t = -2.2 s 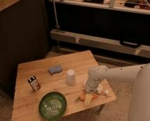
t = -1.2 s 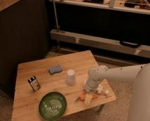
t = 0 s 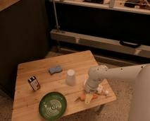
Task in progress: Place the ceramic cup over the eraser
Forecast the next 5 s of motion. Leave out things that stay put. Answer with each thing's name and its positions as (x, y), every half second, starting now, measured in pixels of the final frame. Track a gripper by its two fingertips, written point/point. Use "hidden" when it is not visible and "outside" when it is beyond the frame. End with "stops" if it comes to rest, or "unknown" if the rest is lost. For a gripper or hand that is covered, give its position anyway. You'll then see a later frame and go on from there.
robot's right gripper: (85, 102)/(83, 87) (87, 96)/(85, 80) (86, 81)/(83, 63) (78, 68)/(74, 53) (78, 72)/(74, 57) (77, 73)/(73, 59) (76, 75)/(72, 62) (75, 77)/(71, 64) (72, 79)/(68, 67) (71, 79)/(67, 70) (70, 76)/(69, 73)

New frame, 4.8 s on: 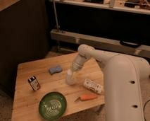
translucent white cup: (71, 77) (72, 75) (67, 71) (51, 74) (42, 73) (42, 66) (38, 73) (35, 77) (33, 74) (33, 74) (32, 75)
robot's right gripper: (70, 77)/(68, 73) (70, 72)/(70, 72) (66, 68)/(65, 67) (49, 71)/(48, 71) (39, 71)/(38, 70) (39, 64)/(38, 63) (35, 69)/(34, 68) (32, 75)/(31, 74) (30, 72)/(29, 71) (29, 71)/(28, 70) (28, 72)/(27, 71)

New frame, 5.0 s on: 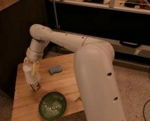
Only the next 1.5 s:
translucent white cup: (32, 75) (30, 76) (30, 77) (32, 80)
robot's right gripper: (28, 72)/(27, 71) (27, 75)/(24, 72) (32, 79)/(21, 70) (34, 80)/(20, 70)

